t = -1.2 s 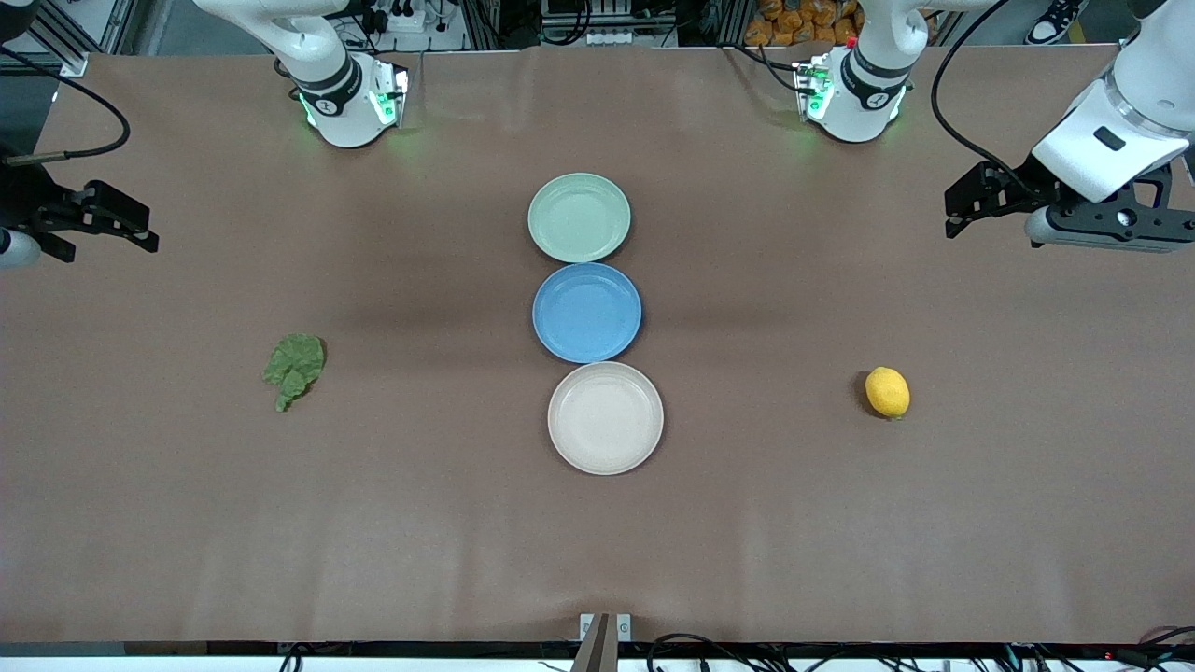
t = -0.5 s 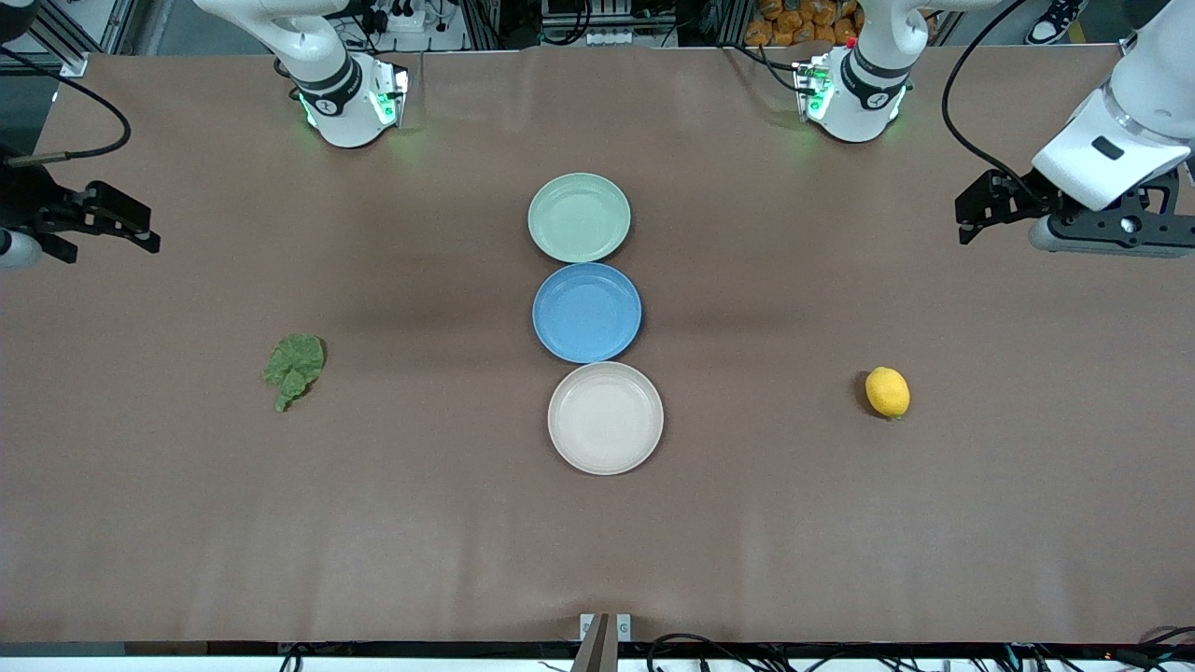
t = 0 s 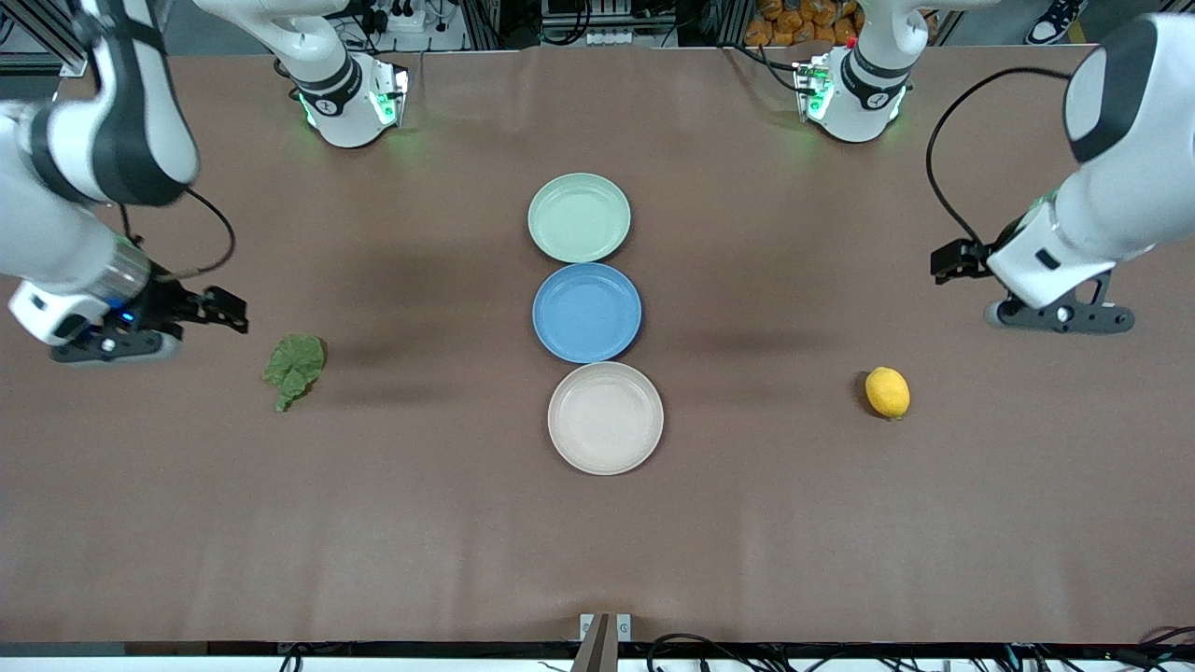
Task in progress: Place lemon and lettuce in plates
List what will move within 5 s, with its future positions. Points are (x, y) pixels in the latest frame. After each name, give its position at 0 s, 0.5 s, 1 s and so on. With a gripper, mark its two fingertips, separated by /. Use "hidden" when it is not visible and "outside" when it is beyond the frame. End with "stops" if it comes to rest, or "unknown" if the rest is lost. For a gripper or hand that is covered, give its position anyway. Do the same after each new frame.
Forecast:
green lettuce leaf: (295, 370) (295, 370) (295, 370) (297, 371) (305, 371) (390, 364) (479, 353) (554, 293) (585, 227) (584, 202) (581, 210)
yellow lemon: (887, 392) (887, 392) (887, 392) (887, 392) (887, 392) (887, 393) (887, 395) (868, 401) (813, 395) (720, 388) (654, 398)
robot's left gripper: (939, 280)/(1010, 284) (930, 337)/(992, 334) (882, 362)/(935, 352) (856, 372)/(905, 363) (859, 381)/(908, 373) (863, 392)/(910, 383) (868, 396)/(904, 389) (861, 411)/(897, 403) (795, 397)/(830, 384) (692, 386)/(724, 367) (631, 404)/(662, 386)
robot's right gripper: (184, 336)/(244, 329) (239, 373)/(290, 367) (263, 379)/(310, 373) (279, 377)/(299, 375) (290, 384)/(291, 384) (357, 389)/(358, 390) (464, 366)/(465, 366) (542, 313)/(543, 313) (576, 223)/(577, 223) (584, 188)/(585, 188) (574, 207)/(583, 210)

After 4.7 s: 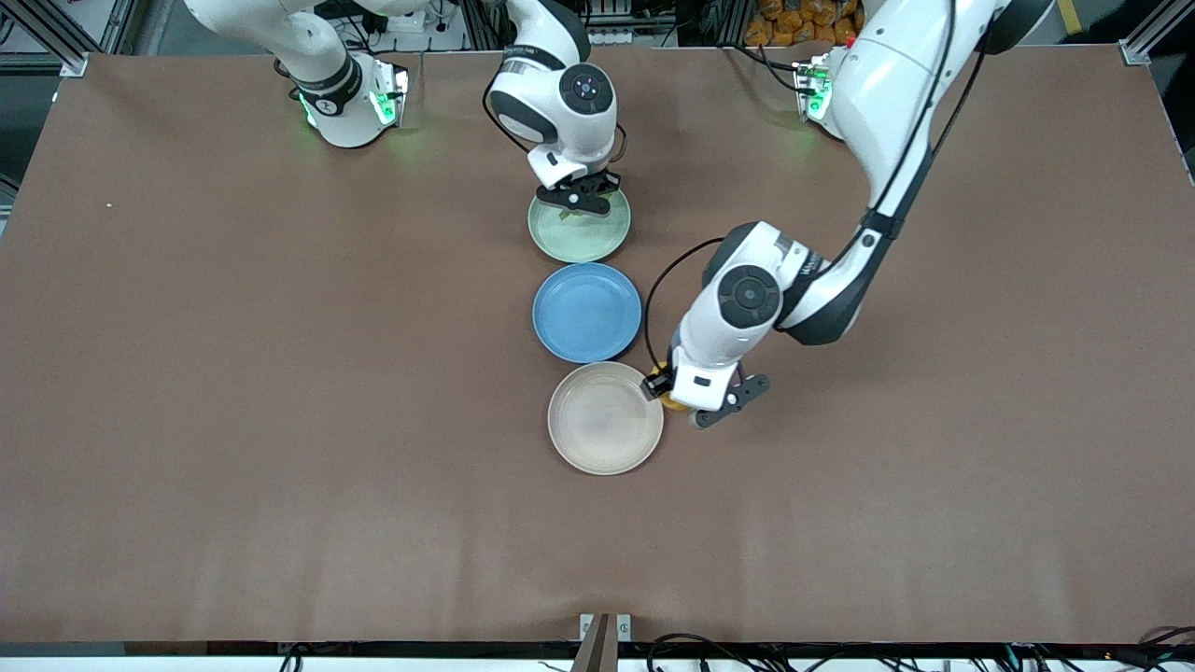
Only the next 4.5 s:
yellow lemon: (674, 388) (645, 400) stops
robot's left gripper: (654, 392)/(686, 373) (624, 411)/(654, 393) (613, 405)/(644, 386) (619, 418)/(659, 393) (739, 455)/(781, 424) (803, 430)/(854, 408) (852, 352)/(912, 342) (903, 315)/(967, 303) (951, 289)/(1024, 284) (964, 251)/(1043, 252)
robot's right gripper: (583, 194)/(583, 194) (569, 212)/(594, 220) (567, 203)/(616, 215) (517, 205)/(575, 211) (386, 252)/(451, 253) (192, 288)/(263, 283) (93, 289)/(167, 285) (69, 286)/(147, 282) (57, 277)/(137, 273) (63, 278)/(143, 273)

